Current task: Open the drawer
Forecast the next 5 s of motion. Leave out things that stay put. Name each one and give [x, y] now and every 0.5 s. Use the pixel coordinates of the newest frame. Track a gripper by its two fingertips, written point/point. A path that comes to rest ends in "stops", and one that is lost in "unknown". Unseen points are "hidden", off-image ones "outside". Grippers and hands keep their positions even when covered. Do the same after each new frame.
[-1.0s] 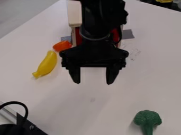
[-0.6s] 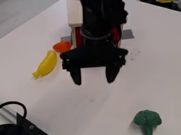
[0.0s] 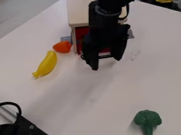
red drawer with black handle: [98, 39] [98, 39] [98, 39] [98, 39] [98, 39] [98, 40] [98, 42] [98, 44] [99, 48] [99, 51] [99, 53]
black robot gripper: [95, 70]/[118, 60] [101, 72]/[117, 61] [97, 69]/[109, 57] [93, 66]/[101, 52] [91, 70]/[97, 56] [90, 72]/[95, 60] [90, 72]/[93, 64] [90, 74]/[93, 67] [90, 80]/[92, 73] [89, 85]/[92, 77] [88, 91]/[93, 81]

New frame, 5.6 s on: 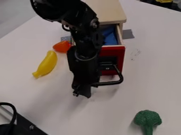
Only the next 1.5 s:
black robot gripper: [86, 97]/[93, 85] [86, 87]/[101, 78] [85, 78]/[109, 71] [84, 70]/[115, 65]

